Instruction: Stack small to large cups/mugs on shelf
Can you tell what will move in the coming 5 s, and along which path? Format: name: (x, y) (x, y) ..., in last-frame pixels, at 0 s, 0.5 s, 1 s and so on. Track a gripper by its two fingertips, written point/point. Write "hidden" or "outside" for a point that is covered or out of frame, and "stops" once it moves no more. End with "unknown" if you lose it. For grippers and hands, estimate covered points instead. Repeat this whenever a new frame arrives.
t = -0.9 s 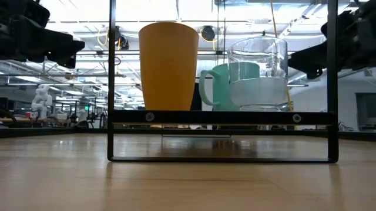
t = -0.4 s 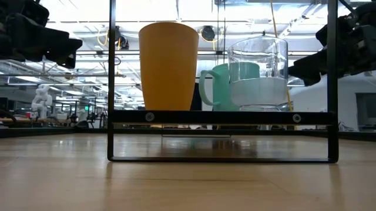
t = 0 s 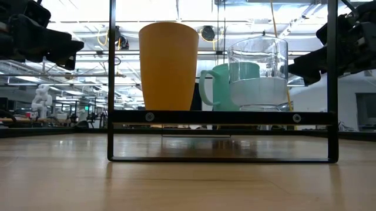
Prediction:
robot's left gripper: (84, 46)/(72, 40) (84, 46)/(72, 39) (83, 39)/(71, 32) stops
robot's right gripper: (296, 69)/(288, 76) (296, 68)/(288, 74) (298, 49)/(289, 56) stops

